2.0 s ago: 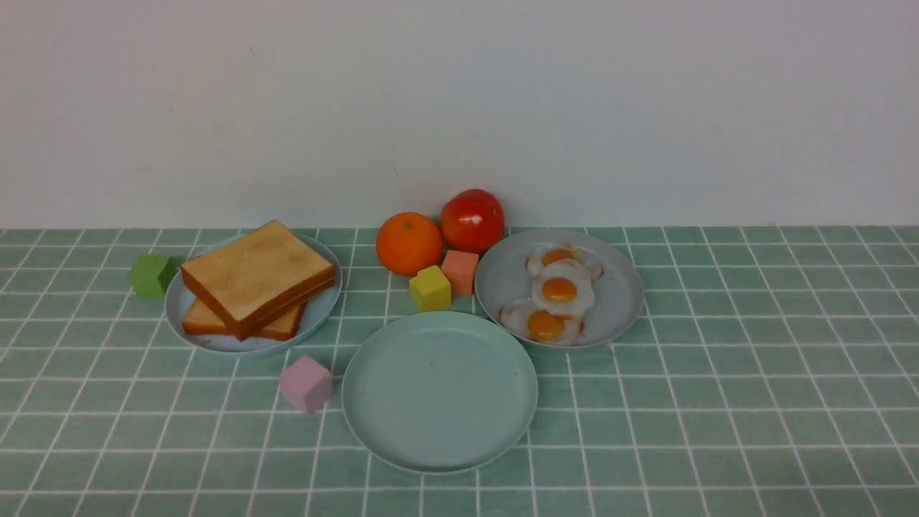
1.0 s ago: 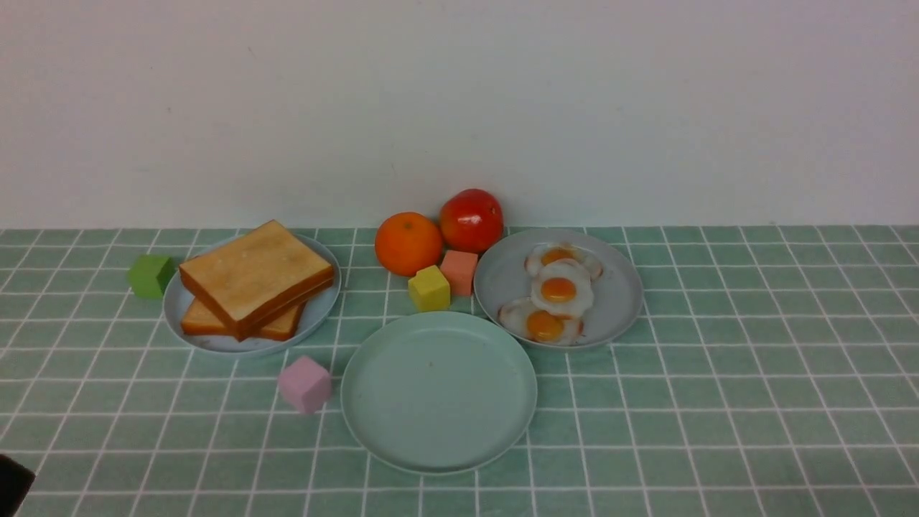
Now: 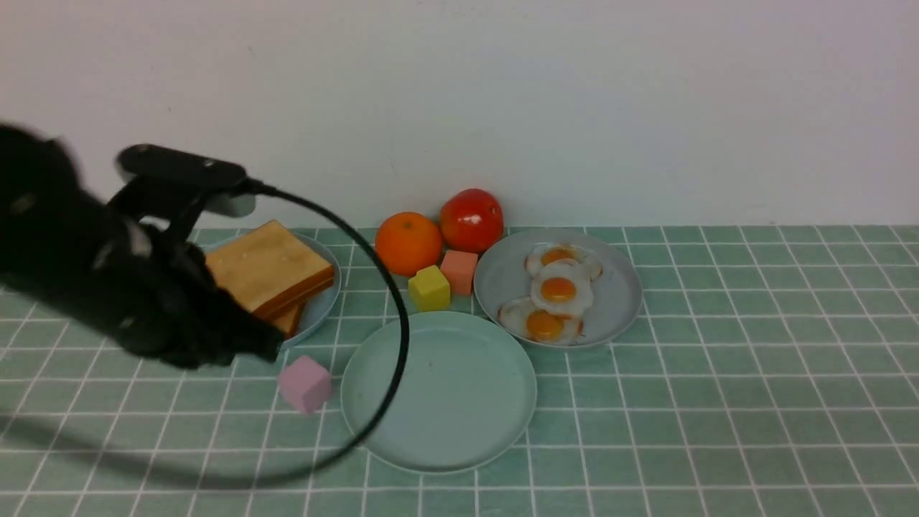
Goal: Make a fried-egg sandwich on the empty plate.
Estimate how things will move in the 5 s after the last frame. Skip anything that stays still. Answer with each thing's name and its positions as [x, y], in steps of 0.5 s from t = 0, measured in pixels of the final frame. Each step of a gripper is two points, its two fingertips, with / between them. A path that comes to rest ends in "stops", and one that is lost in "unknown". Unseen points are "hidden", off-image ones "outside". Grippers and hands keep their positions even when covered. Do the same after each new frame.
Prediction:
toast slice: [258, 273] [255, 274] [252, 276] [266, 285] [346, 325] [426, 364] [443, 382] [444, 392] stops
robot's left gripper: [223, 350]/[223, 350] [248, 281]/[256, 285] [251, 281]/[276, 300] [261, 283]/[262, 284] [446, 363]/[447, 364] [455, 391]/[457, 394] [431, 354]/[475, 408] [307, 234]/[307, 234] [130, 369]/[130, 369] [130, 350]/[130, 350] [130, 350]/[130, 350]
robot's right gripper: outside outside outside outside outside outside [894, 431]/[908, 422] [676, 321]/[712, 326] [596, 289]/[625, 301] [572, 288]/[597, 303] [569, 282]/[592, 298]

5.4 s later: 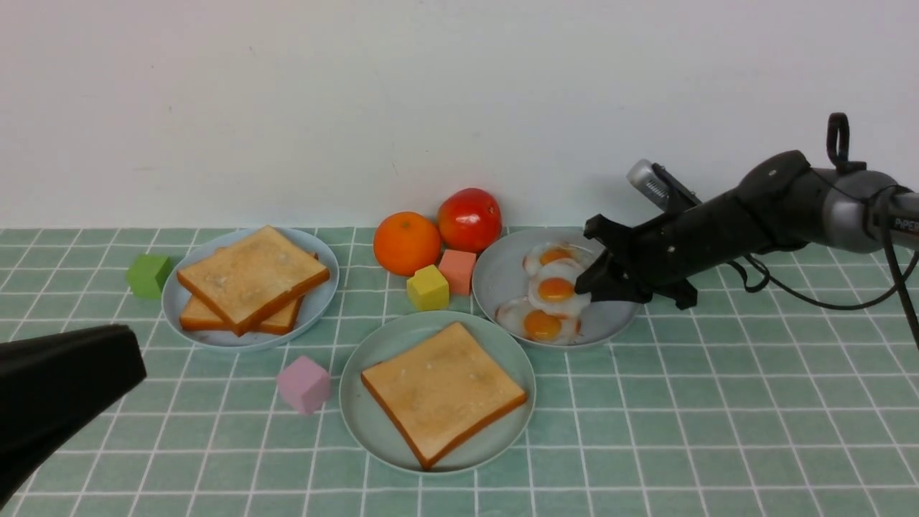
fried egg: [559, 290] [504, 318] [450, 345] [429, 366] [431, 376] [431, 376] [431, 376] [431, 376] [431, 376] hidden hidden
toast slice: [254, 279] [254, 279] [254, 279] [254, 279] [254, 279] [254, 279] [254, 279] [252, 279] [284, 297] [368, 339] [435, 374]
robot's left gripper: [130, 350]/[130, 350] [112, 383]/[112, 383] [78, 378]/[79, 378] [77, 373]/[79, 374] [205, 423]/[205, 423] [292, 328]/[292, 328] [246, 282]/[264, 293] [251, 295]/[278, 316] [257, 287]/[263, 292] [425, 374]/[430, 380] [439, 387]/[444, 393]
robot's right gripper: [579, 287]/[588, 293] [587, 211]/[593, 215] [450, 340]/[457, 342] [446, 357]/[462, 364] [568, 308]/[582, 307] [854, 266]/[857, 265] [915, 331]/[918, 329] [901, 337]/[905, 335] [896, 346]/[900, 344] [897, 355]/[902, 352] [888, 368]/[894, 365]

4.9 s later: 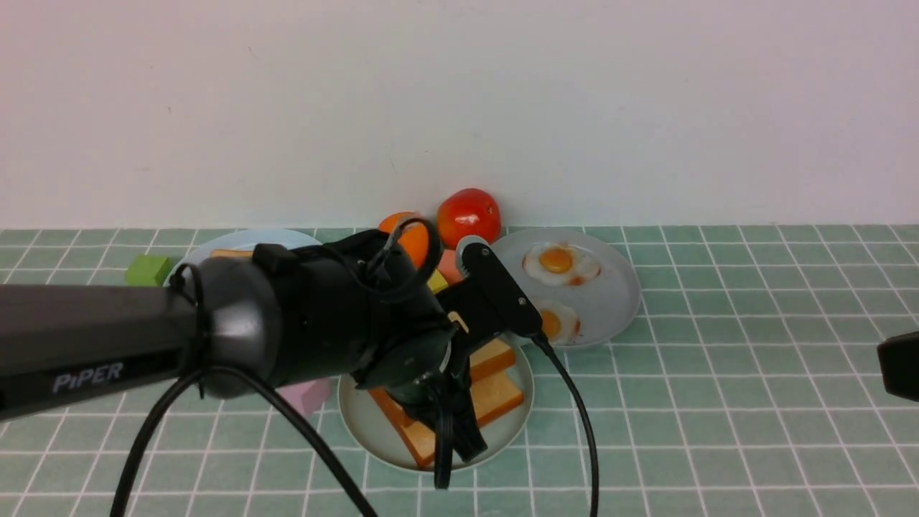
robot's left gripper: [435, 384]/[439, 391] [442, 385]/[453, 401] [440, 382]/[466, 415] [369, 233]/[369, 233] [113, 492]/[113, 492] outside outside outside outside outside outside
robot's right gripper: [888, 365]/[893, 362] [888, 372]/[894, 368] [887, 373]/[893, 370] outside outside outside outside outside stops

